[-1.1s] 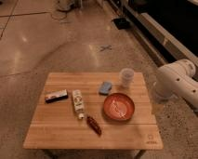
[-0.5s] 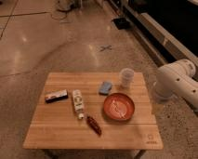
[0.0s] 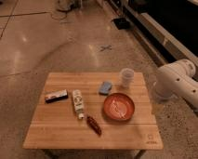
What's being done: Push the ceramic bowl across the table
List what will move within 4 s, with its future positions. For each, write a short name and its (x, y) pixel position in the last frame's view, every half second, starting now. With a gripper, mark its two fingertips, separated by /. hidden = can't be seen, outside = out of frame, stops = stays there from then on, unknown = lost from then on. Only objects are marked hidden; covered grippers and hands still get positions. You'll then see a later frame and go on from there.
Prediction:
red ceramic bowl: (119, 107) (119, 107) (119, 107) (119, 107) (119, 107) (119, 107) (120, 107) (123, 109) (128, 111)
robot gripper: (153, 114)/(150, 97) (153, 114)/(150, 97) (148, 113)/(144, 96) (142, 113)/(138, 96) (136, 113)/(131, 97) (130, 114)/(125, 98) (128, 116)/(123, 101) (131, 119)/(128, 105) (137, 120)/(134, 108)

